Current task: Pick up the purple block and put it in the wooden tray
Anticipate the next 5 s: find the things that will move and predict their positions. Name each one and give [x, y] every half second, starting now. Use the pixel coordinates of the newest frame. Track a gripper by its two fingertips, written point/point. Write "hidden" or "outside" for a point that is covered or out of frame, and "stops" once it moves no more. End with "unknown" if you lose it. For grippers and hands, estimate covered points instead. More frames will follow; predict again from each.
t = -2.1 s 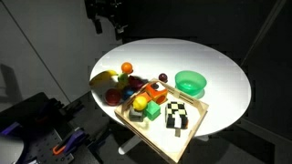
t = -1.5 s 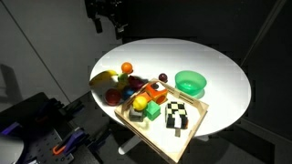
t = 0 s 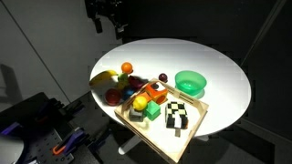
gripper: [118, 40]/[100, 34] [117, 40]/[99, 34] [121, 40]/[103, 35] [123, 46]/[105, 41] [124, 53]/[107, 47] [127, 59]/[111, 53] [132, 60]/[116, 54] [139, 54]/[123, 49] [144, 49]/[128, 46] [146, 48]/[130, 44] [145, 47]/[129, 44]

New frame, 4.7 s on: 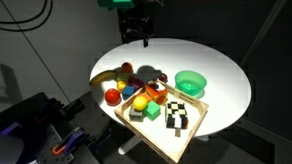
gripper: [145, 47]/[129, 44] [145, 48]/[129, 44] [143, 55]/[128, 52] [146, 59]/[131, 55] [145, 62]/[131, 59] [145, 66]/[130, 63] [145, 69]/[131, 65] [144, 72]/[130, 68] [143, 76]/[129, 72] [143, 77]/[129, 72] [141, 81]/[127, 76]

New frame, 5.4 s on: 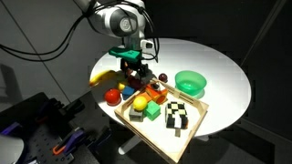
purple block: [137, 85] [137, 85] [137, 85] [137, 85] [136, 84] [135, 84] [136, 82] [137, 79] [139, 75] [140, 72] [144, 71]
gripper: [141, 83]/[127, 78] [142, 83]/[129, 79] [141, 85]/[128, 80] [141, 85]/[128, 80] [139, 86]/[131, 83] [139, 86]/[131, 83] [139, 83]/[131, 80] [141, 77]/[133, 75] [142, 73]/[134, 70] [143, 70]/[135, 67] [147, 71]/[138, 68]

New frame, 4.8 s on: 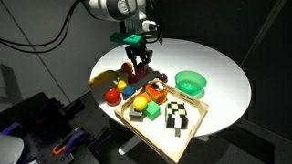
purple block: [141, 71] [147, 73] [150, 77] [154, 85] [158, 91] [163, 95] [166, 99] [167, 100] [157, 126] [156, 129] [156, 129]
gripper: [144, 70]/[136, 67] [150, 72]/[141, 70] [152, 76]/[143, 73] [157, 84]/[148, 80] [162, 91]/[153, 86] [167, 95]/[157, 88] [170, 100]/[160, 93] [169, 101]/[160, 93] [172, 102]/[156, 89] [170, 101]/[154, 88] [153, 99]/[139, 90]

